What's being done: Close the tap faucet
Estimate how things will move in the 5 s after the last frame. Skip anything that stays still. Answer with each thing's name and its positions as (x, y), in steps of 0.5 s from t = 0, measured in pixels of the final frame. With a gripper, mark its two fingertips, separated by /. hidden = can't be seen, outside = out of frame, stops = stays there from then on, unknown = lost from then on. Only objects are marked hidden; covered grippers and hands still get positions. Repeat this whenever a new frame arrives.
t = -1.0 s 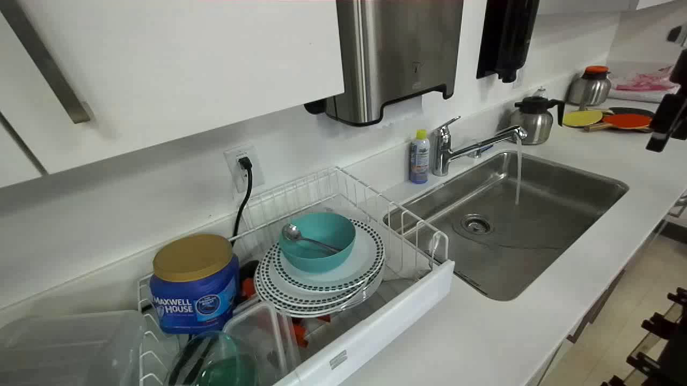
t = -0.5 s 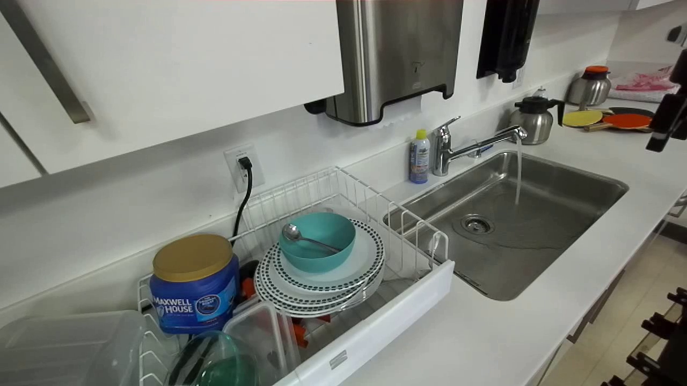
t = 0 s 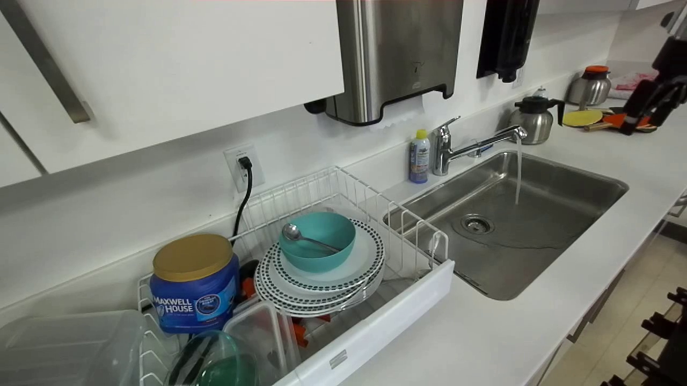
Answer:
gripper: (651, 125)/(625, 133) (593, 107)/(559, 107) (553, 107)/(520, 100) (548, 107)/(516, 99) (532, 106)/(501, 100) (525, 91)/(494, 91) (520, 95)/(492, 95) (493, 101)/(482, 100) (472, 107)/(472, 107) (471, 108)/(471, 108) (466, 114)/(466, 114)

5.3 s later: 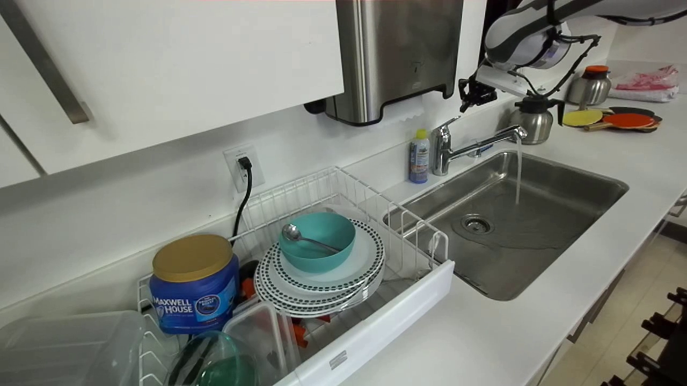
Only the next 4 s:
gripper: (462, 111)/(462, 110) (458, 113)/(458, 113) (454, 114)/(454, 114) (454, 121)/(454, 121) (459, 126)/(459, 126) (460, 128)/(460, 128) (460, 128)/(460, 128) (473, 117)/(472, 117) (513, 98)/(512, 98)

